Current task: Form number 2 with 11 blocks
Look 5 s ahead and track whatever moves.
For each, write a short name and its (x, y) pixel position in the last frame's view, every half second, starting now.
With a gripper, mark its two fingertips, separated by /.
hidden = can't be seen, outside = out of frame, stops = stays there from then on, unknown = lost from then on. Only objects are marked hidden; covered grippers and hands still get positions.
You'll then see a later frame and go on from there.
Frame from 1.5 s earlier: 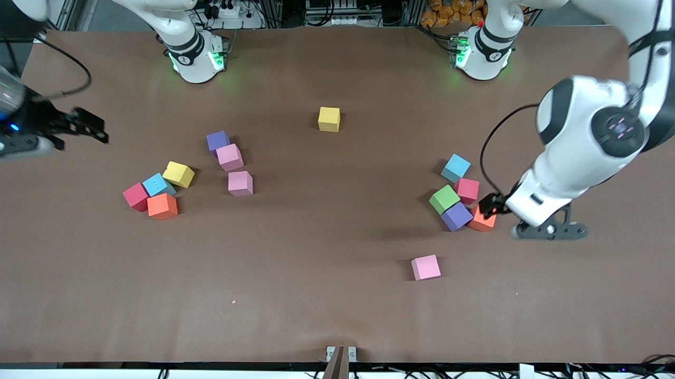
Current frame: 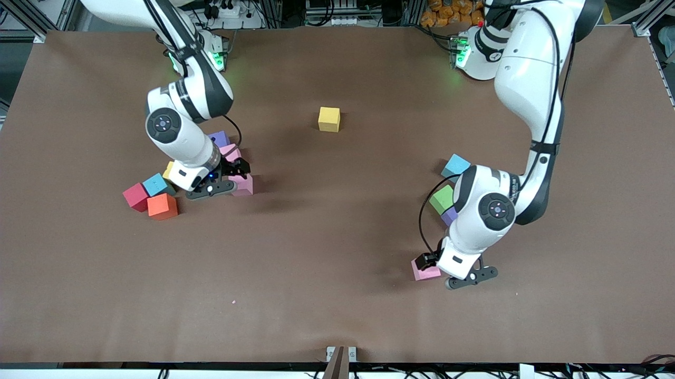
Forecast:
pink cube: (426, 267) (426, 267) (426, 267) (425, 261) (424, 249) (417, 196) (403, 163) (388, 133) (378, 130) (370, 128) (363, 126)
pink cube: (241, 183) (241, 183) (241, 183) (241, 183) (240, 183) (236, 181) (232, 181) (229, 181) (225, 174) (224, 170) (224, 168)
robot's left gripper: (422, 269)/(451, 261) (414, 271)/(442, 264) (413, 271)/(440, 264) (416, 270)/(434, 266) (412, 247)/(430, 245) (405, 191)/(424, 194) (388, 144)/(403, 152) (383, 124)/(394, 135) (378, 121)/(385, 134) (366, 121)/(371, 135) (365, 119)/(367, 133)
robot's right gripper: (216, 184)/(244, 177) (224, 185)/(250, 179) (228, 185)/(253, 180) (230, 186)/(254, 181) (231, 187)/(250, 183) (222, 179)/(241, 175) (221, 179)/(238, 175) (217, 179)/(233, 175) (211, 170)/(227, 163) (211, 168)/(225, 158) (211, 167)/(225, 158)

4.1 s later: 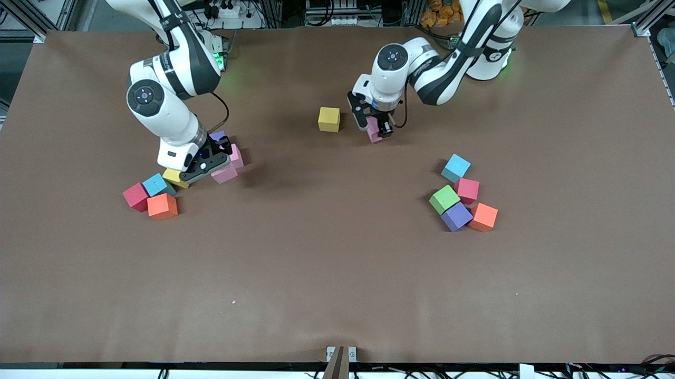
pink cube: (376, 130) (369, 128) (361, 125) (355, 124) (352, 123) stops
pink cube: (224, 172) (224, 169) (224, 168) (222, 170) (221, 171) (220, 171) (220, 171) (219, 172) (222, 170) (233, 166) (254, 161)
robot's left gripper: (374, 122)/(380, 135) (365, 120)/(369, 134) (363, 119)/(365, 133) (354, 116)/(355, 130) (351, 115)/(352, 129) (350, 115)/(350, 129) (348, 116)/(348, 130) (348, 112)/(348, 133) (347, 109)/(347, 132) (353, 108)/(353, 131) (398, 138)/(412, 163)
robot's right gripper: (210, 169)/(226, 161) (211, 168)/(225, 158) (211, 167)/(225, 158) (210, 169)/(224, 158) (208, 169)/(222, 159) (208, 169)/(222, 159) (207, 170)/(221, 159) (207, 170)/(220, 159) (208, 169)/(221, 159) (220, 164)/(232, 153) (234, 162)/(245, 151)

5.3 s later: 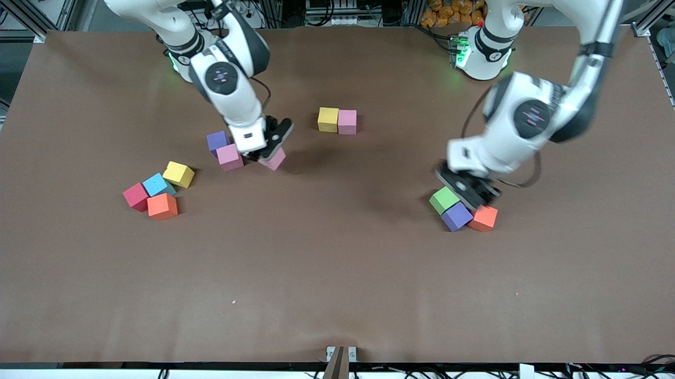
pink cube: (272, 158) (288, 145) (300, 133) (304, 124) (309, 120) stops
orange cube: (483, 217) (483, 217) (483, 217) (483, 217) (483, 217) (483, 217) (483, 217) (483, 217) (491, 222) (472, 214) (434, 192)
robot's left gripper: (447, 178)/(472, 201) (488, 215)/(518, 229) (483, 218)/(514, 224) (482, 212)/(511, 222) (475, 210)/(503, 220) (474, 208)/(501, 219) (473, 209)/(500, 219) (475, 212)/(496, 219) (484, 217)/(502, 224) (481, 207)/(499, 213) (419, 185)/(437, 188)
robot's right gripper: (263, 158)/(272, 146) (290, 143)/(295, 130) (297, 135)/(299, 122) (303, 125)/(305, 112) (308, 122)/(310, 110) (309, 123)/(311, 110) (309, 126)/(312, 106) (305, 123)/(308, 99) (293, 123)/(297, 98) (249, 150)/(260, 124) (212, 168)/(230, 144)

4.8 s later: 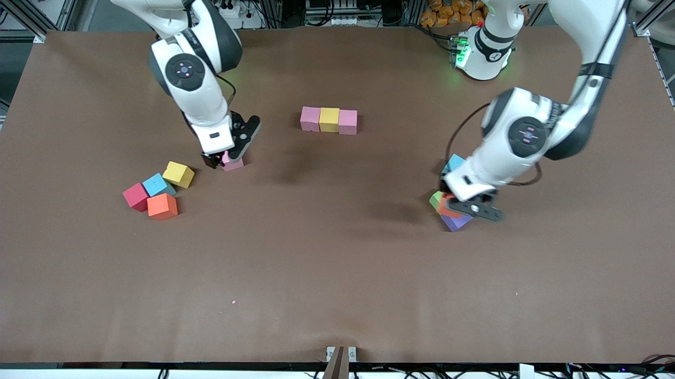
orange cube: (451, 204) (402, 168) hidden hidden (352, 145) (352, 145) (352, 144) (350, 142) (349, 140) stops
robot's left gripper: (444, 195)/(462, 200) (383, 165)/(401, 167) (351, 148)/(368, 148) (346, 147)/(362, 147) (341, 140)/(357, 140) (344, 141)/(360, 141) (344, 140)/(359, 140) (342, 137)/(358, 137) stops
robot's right gripper: (221, 164)/(238, 139) (183, 176)/(205, 155) (154, 181)/(179, 165) (144, 195)/(170, 181) (146, 201)/(173, 189) (143, 214)/(170, 203) (147, 213)/(173, 201) stops

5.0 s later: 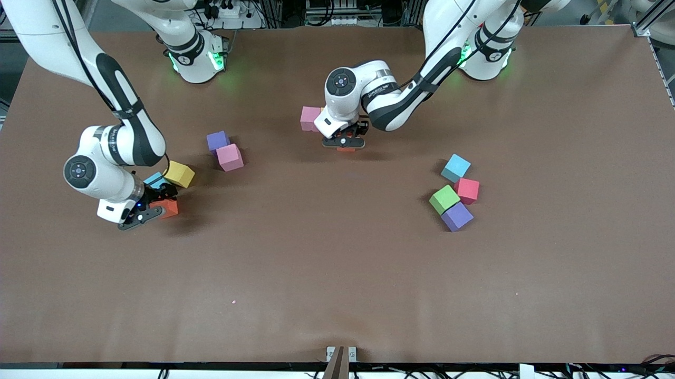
orange cube: (162, 206) (165, 206) (168, 206) (207, 198) (262, 183) (319, 166) (342, 157) stops
robot's left gripper: (338, 135)/(354, 136) (333, 134)/(359, 135) (338, 147)/(365, 145) (356, 177)/(385, 171) (403, 208)/(430, 195) (433, 219)/(458, 203) (462, 222)/(486, 204) (470, 215)/(496, 199) (476, 200)/(507, 197) (457, 182)/(487, 186) (455, 179)/(484, 187)
robot's right gripper: (147, 210)/(173, 198) (153, 209)/(176, 199) (158, 207)/(175, 200) (195, 198)/(213, 193) (260, 176)/(278, 175) (311, 166)/(329, 166) (337, 157)/(355, 155) stops

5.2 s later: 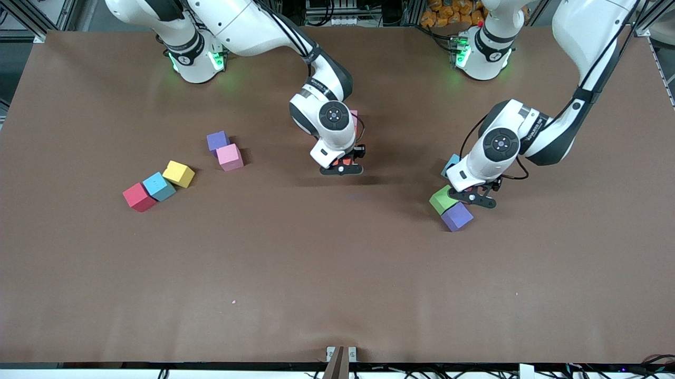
robot's left gripper: (455, 180)/(483, 188) (456, 182)/(485, 189) (456, 183)/(484, 191) (455, 185)/(482, 192) (454, 186)/(482, 194) (454, 187)/(478, 194) (460, 190)/(477, 195) (467, 187)/(485, 191) (439, 175)/(458, 180) (382, 155)/(401, 156) (338, 137)/(356, 135)
robot's right gripper: (336, 159)/(352, 159) (336, 159)/(353, 158) (337, 158)/(354, 157) (332, 157)/(358, 156) (327, 157)/(355, 156) (273, 164)/(303, 164) (201, 186)/(230, 179) (149, 194)/(176, 181) (119, 190)/(146, 178) (115, 181)/(141, 178) (126, 178)/(149, 184)

